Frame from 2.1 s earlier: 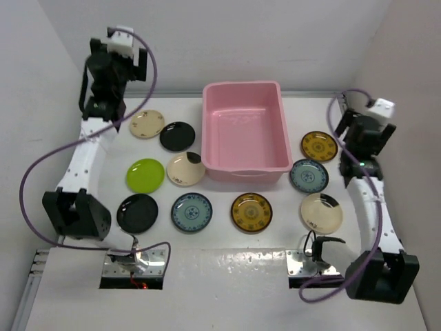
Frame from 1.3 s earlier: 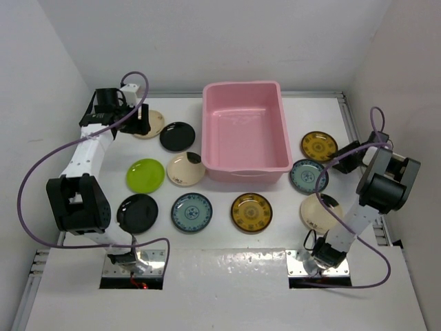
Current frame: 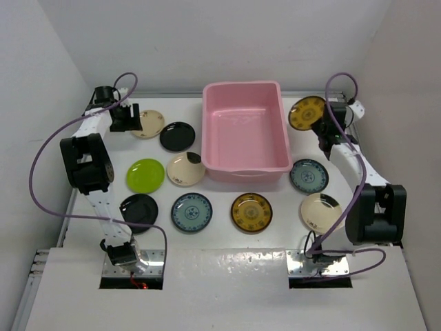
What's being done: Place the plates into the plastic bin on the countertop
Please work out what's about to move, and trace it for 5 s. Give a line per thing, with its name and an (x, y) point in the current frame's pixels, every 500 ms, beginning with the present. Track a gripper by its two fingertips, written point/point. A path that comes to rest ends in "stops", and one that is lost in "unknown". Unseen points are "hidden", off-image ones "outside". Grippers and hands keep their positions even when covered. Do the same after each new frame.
yellow patterned plate: (307, 113) (252, 120) (230, 130) (234, 138) stops
cream floral plate: (147, 124) (147, 124) (148, 124) (150, 118) (141, 71) (233, 106) (234, 131) (235, 137) stops
blue patterned plate: (309, 176) (309, 176) (309, 176) (309, 176) (309, 176) (309, 176) (309, 176) (306, 171) (318, 155) (315, 117) (237, 127)
robot's left gripper: (125, 129)/(141, 128) (126, 137)/(141, 133) (130, 131)/(141, 127) (134, 124)/(134, 124) (126, 65)/(126, 65) (222, 96)/(222, 96) (223, 116)/(225, 117) (224, 113)/(234, 118) (193, 79)/(206, 84) (147, 98)/(161, 99) (143, 118)/(156, 117)
robot's right gripper: (318, 123)/(318, 123) (260, 108)/(260, 108) (246, 132)/(249, 133) (241, 113)/(259, 117) (309, 127)/(323, 140) (326, 164)/(336, 177) (320, 175)/(329, 186) (321, 179)/(322, 180) (333, 161)/(333, 161) (325, 119)/(325, 119) (254, 127)/(254, 127)

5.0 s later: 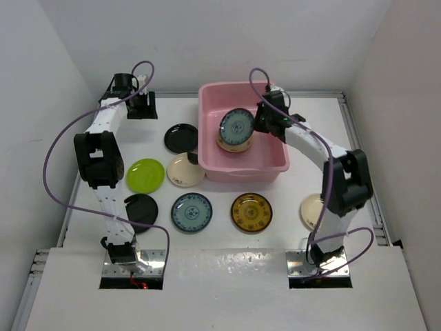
blue patterned plate: (237, 126) (234, 135) stops
black plate: (182, 138) (182, 138) (183, 138) (185, 121) (186, 71) (226, 100) (234, 134) stops
cream plate with dark patch: (321, 213) (321, 213) (321, 213) (321, 213) (321, 213) (321, 213) (321, 213) (321, 213) (315, 180) (294, 139) (270, 97)
robot's left gripper: (143, 117)/(157, 117) (146, 127)/(160, 126) (158, 139)/(168, 139) (169, 136)/(169, 136) (148, 67)/(148, 67) (226, 107)/(226, 107) (229, 119)/(235, 123) (221, 100)/(233, 106) (187, 84)/(201, 89) (164, 90)/(178, 93) (154, 92)/(170, 94)
robot's right gripper: (255, 124)/(255, 124) (249, 128)/(251, 129) (244, 120)/(256, 121) (250, 105)/(263, 107) (289, 111)/(303, 117) (315, 155)/(328, 167) (324, 184)/(338, 203) (317, 218)/(325, 238) (324, 194)/(324, 194) (333, 167)/(333, 167) (290, 105)/(290, 105)

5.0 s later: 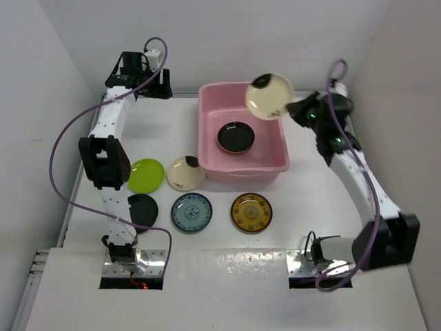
cream plate with dark patch: (269, 97) (239, 134) stops
yellow patterned plate: (252, 212) (252, 212) (252, 212) (252, 212) (251, 214) (242, 215) (226, 130) (235, 134) stops
robot's left gripper: (154, 92)/(170, 94) (142, 115)/(159, 117) (141, 115)/(158, 116) (129, 123)/(147, 124) (112, 134)/(132, 135) (109, 133)/(129, 134) (110, 126)/(129, 127) (111, 129)/(130, 130) (112, 129)/(131, 130) (105, 142)/(125, 143) (103, 160)/(123, 161)
robot's right gripper: (289, 105)/(289, 105) (256, 134)/(256, 134) (244, 123)/(260, 126) (265, 193)/(276, 195) (264, 214)/(271, 216) (259, 215)/(259, 215) (248, 125)/(248, 125) (252, 131)/(252, 131) (240, 120)/(259, 122) (228, 174)/(238, 171) (208, 223)/(220, 217)

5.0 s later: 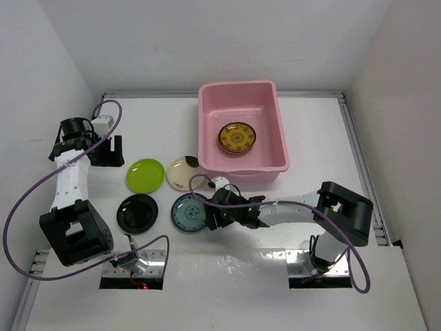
blue patterned plate: (192, 212) (184, 212) (178, 209) (221, 153) (241, 131) (238, 135) stops
cream plate with dark patch: (186, 173) (186, 173) (186, 173) (186, 173) (186, 173) (186, 173) (180, 148) (171, 100) (245, 116) (245, 128) (240, 131)
robot's left gripper: (103, 160)/(122, 161) (103, 161)/(122, 163) (105, 162)/(124, 164) (135, 138)/(151, 143) (170, 151)/(182, 157) (174, 157)/(182, 161) (177, 157)/(177, 157) (156, 85)/(156, 85) (233, 105)/(233, 105) (233, 114)/(233, 114) (222, 109)/(233, 115)
robot's right gripper: (207, 222)/(219, 217) (204, 213)/(204, 213) (197, 198)/(197, 198) (235, 125)/(235, 125) (256, 129)/(256, 129) (246, 119)/(262, 121) (275, 106)/(291, 112) (284, 122)/(299, 129) (291, 134)/(305, 142) (293, 134)/(308, 143) (294, 135)/(309, 144)

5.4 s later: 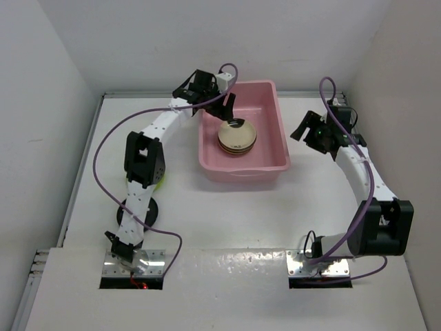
green plate: (145, 176) (145, 176) (145, 176) (139, 138) (205, 105) (231, 111) (237, 134) stops
black plate: (137, 213) (137, 213) (137, 213) (137, 213) (137, 213) (137, 213) (137, 213) (137, 213) (137, 213) (141, 201) (142, 165)
robot's left gripper: (218, 108)/(231, 115) (114, 128)/(132, 130) (127, 175)/(134, 175) (128, 137)/(128, 137) (186, 71)/(186, 71) (223, 112)/(223, 112) (223, 112)/(233, 118) (111, 117)/(129, 126) (111, 192)/(126, 199) (130, 194)/(130, 195) (126, 154)/(126, 154)
robot's right gripper: (294, 135)/(309, 144) (290, 141)/(307, 148) (290, 144)/(306, 150) (292, 142)/(308, 149) (290, 144)/(306, 151) (290, 144)/(306, 152) (290, 145)/(306, 153) (287, 148)/(305, 152) (280, 158)/(299, 161) (284, 160)/(303, 163) (285, 160)/(304, 163)

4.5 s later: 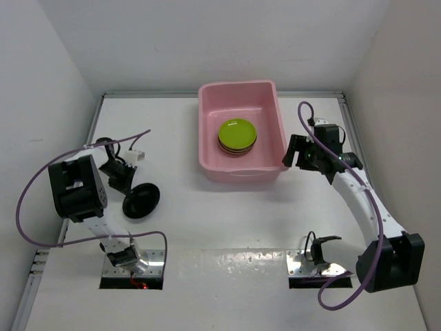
black plate: (141, 201) (142, 163) (147, 161) (153, 170) (156, 162) (167, 86) (223, 117) (235, 128) (236, 132) stops
robot's left gripper: (131, 194)/(131, 194) (127, 152)/(127, 152) (132, 152)/(132, 152) (137, 165)/(140, 165) (142, 167)/(142, 167) (150, 71)/(150, 71) (225, 110)/(225, 110) (226, 114)/(230, 116) (220, 99)/(233, 106) (202, 94)/(217, 101) (70, 113)/(93, 111)
robot's right gripper: (285, 160)/(303, 163) (285, 160)/(304, 163) (287, 159)/(306, 163) (290, 160)/(309, 163) (291, 160)/(311, 164) (289, 158)/(308, 162) (287, 153)/(305, 158) (285, 152)/(304, 157) (284, 150)/(303, 154) (290, 147)/(312, 152) (324, 153)/(348, 165)

